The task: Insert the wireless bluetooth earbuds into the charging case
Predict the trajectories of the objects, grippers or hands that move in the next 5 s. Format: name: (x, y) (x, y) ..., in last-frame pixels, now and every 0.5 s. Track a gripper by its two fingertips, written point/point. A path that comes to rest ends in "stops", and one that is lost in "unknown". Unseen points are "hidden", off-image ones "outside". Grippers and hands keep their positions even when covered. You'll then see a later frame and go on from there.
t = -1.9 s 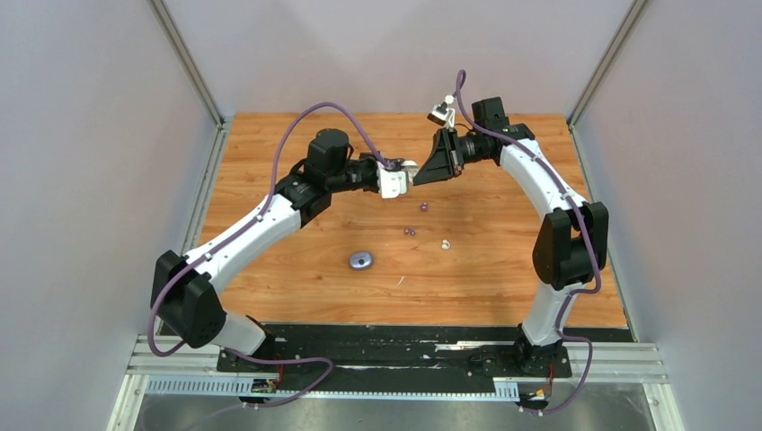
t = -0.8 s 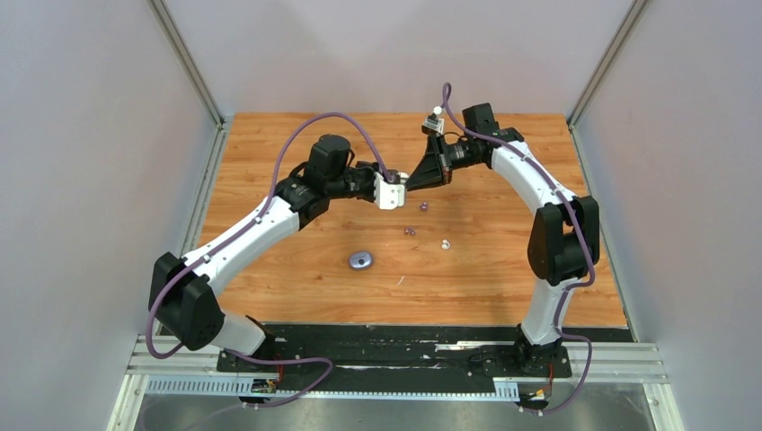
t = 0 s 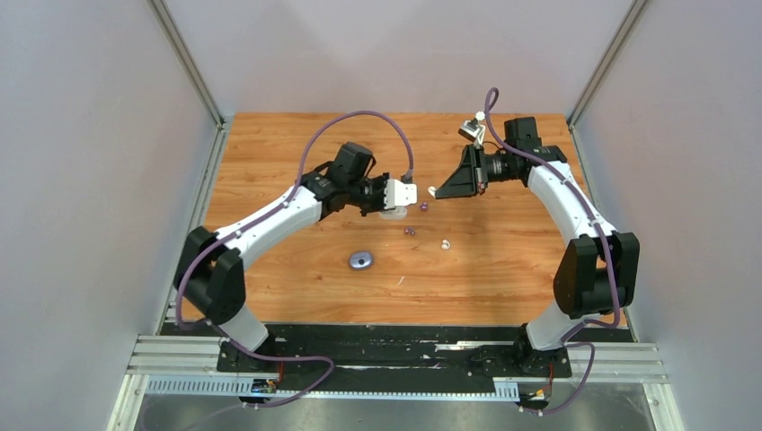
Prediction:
white charging case: (394, 211) (380, 232) stops
white earbud: (431, 191) (437, 195) (437, 195) (437, 195) (437, 195) (437, 192) (436, 183) (424, 180) (414, 181) stops
robot's left gripper: (393, 203)/(393, 203) (379, 226)/(379, 226) (379, 225)/(379, 225) (382, 221)/(382, 221) (382, 221)/(383, 223) (379, 219)/(381, 225) (375, 196)/(379, 205) (401, 134)/(403, 156) (413, 166)/(410, 182) (415, 168)/(411, 183) (414, 174)/(413, 178)
robot's right gripper: (436, 194)/(436, 195) (441, 199)/(441, 200) (441, 200)/(441, 200) (442, 200)/(442, 200) (442, 200)/(442, 200) (442, 200)/(442, 200) (443, 197)/(443, 198) (429, 183)/(428, 184) (417, 183)/(417, 185) stops

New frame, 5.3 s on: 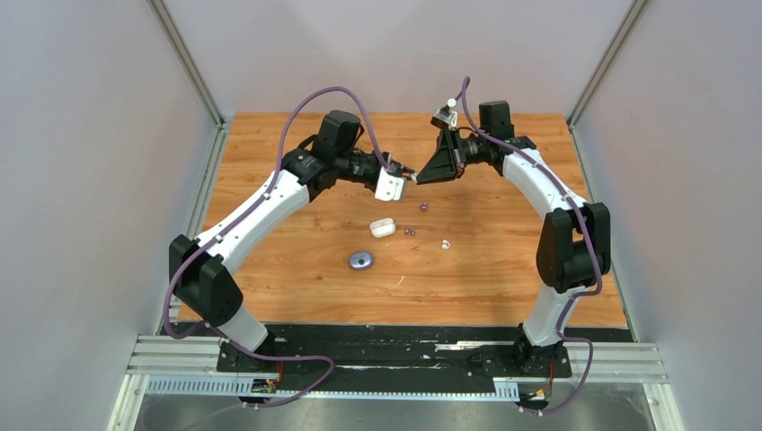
white earbud: (413, 177) (413, 177) (412, 179) (413, 179) (412, 180) (406, 180) (383, 181) (349, 189) (336, 197) stops
robot's left gripper: (414, 175)/(413, 178) (415, 174)/(413, 181) (414, 175)/(412, 181) (411, 176)/(410, 181) (411, 178)/(410, 184) (412, 180)/(412, 180) (400, 177)/(400, 177) (345, 190)/(345, 190) (336, 197)/(336, 197) stops
robot's right gripper: (417, 179)/(416, 180) (416, 178)/(416, 179) (416, 178)/(416, 179) (416, 178)/(416, 180) (416, 178)/(416, 180) (415, 178)/(414, 180) (440, 153)/(438, 158) (422, 195)/(423, 186) (402, 201)/(401, 192) (394, 220)/(394, 216) (392, 219)/(393, 216)

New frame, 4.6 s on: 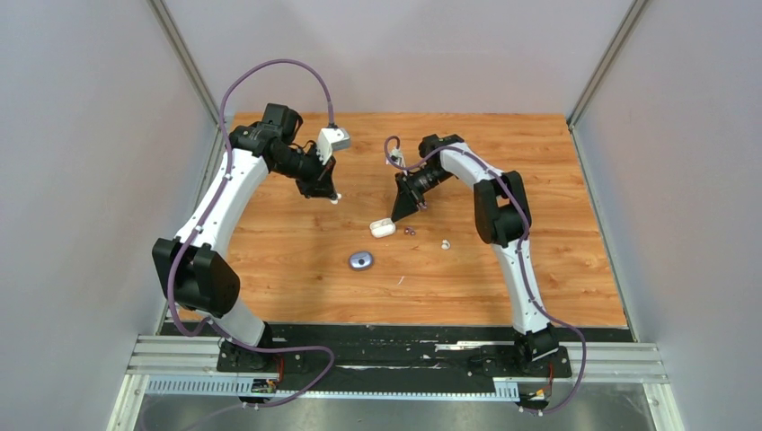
white charging case: (382, 227) (382, 227) (382, 227) (380, 226) (385, 217) (382, 184) (371, 171) stops
white earbud: (336, 199) (336, 200) (337, 201) (338, 202) (338, 201) (346, 183) (358, 167) hidden hidden hidden hidden
robot's left gripper: (336, 196)/(336, 196) (337, 197)/(337, 197) (337, 198)/(337, 198) (337, 200)/(337, 200) (337, 200)/(337, 200) (343, 172)/(343, 172) (365, 167)/(365, 167) (371, 165)/(371, 165) (373, 164)/(373, 164) (375, 165)/(375, 165) (377, 168)/(377, 168)
robot's right gripper: (394, 220)/(394, 216) (391, 217)/(392, 215) (387, 220)/(388, 218) (388, 221)/(388, 220) (392, 213)/(392, 213) (388, 179)/(388, 177) (380, 159)/(381, 158) stops

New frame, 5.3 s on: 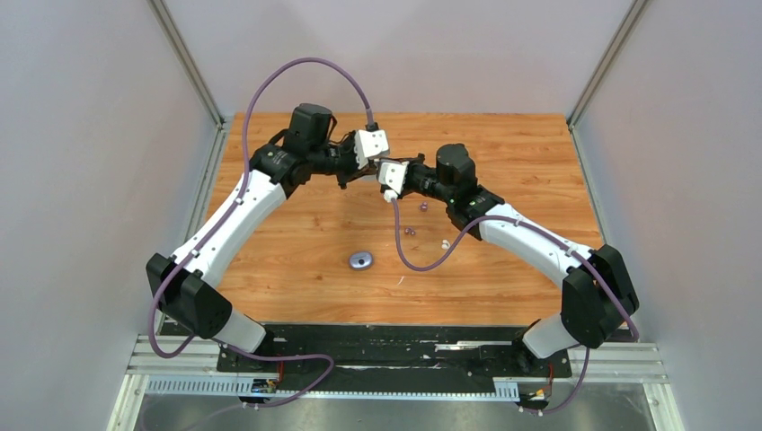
robot's left gripper: (378, 171)/(378, 171) (381, 170)/(381, 170) (380, 167)/(380, 167) (377, 166)/(377, 166) (377, 166)/(377, 166) (378, 166)/(378, 166) (378, 166)/(378, 166) (377, 165)/(377, 165) (378, 165)/(378, 165) (376, 156)/(379, 168) (367, 138)/(376, 165)

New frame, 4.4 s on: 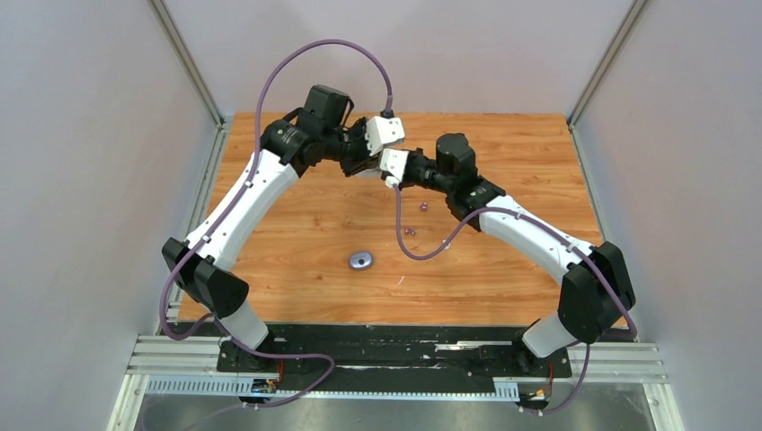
robot's left gripper: (378, 158)/(380, 167) (370, 139)/(379, 166) (356, 138)/(367, 166) (345, 141)/(355, 156) (349, 145)/(356, 158) (354, 156)/(356, 161) (357, 162)/(357, 162) (353, 163)/(353, 163) (355, 157)/(355, 157) stops

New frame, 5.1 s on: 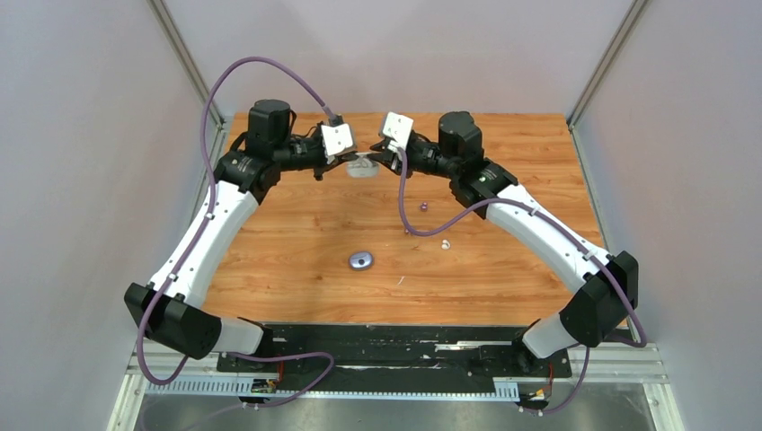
white charging case: (363, 166) (363, 176) (363, 181) (367, 172) (371, 176) (371, 175) (372, 174) (373, 174) (375, 178) (373, 192) (371, 205)
robot's left gripper: (358, 157)/(358, 157) (359, 166)/(359, 166) (357, 171)/(357, 171) (361, 163)/(361, 163) (362, 166)/(362, 166) (363, 163)/(363, 163) (363, 164)/(363, 164) (362, 163)/(362, 163) (366, 168)/(366, 168) (370, 176)/(370, 176) (365, 198)/(365, 198)
robot's right gripper: (370, 153)/(372, 146) (383, 172)/(386, 151) (382, 159)/(391, 124) (371, 175)/(379, 150) (378, 169)/(387, 148) (377, 171)/(385, 150) (373, 175)/(381, 153) (394, 158)/(399, 140) (402, 165)/(407, 153) (394, 167)/(398, 155) (442, 224)/(449, 217)

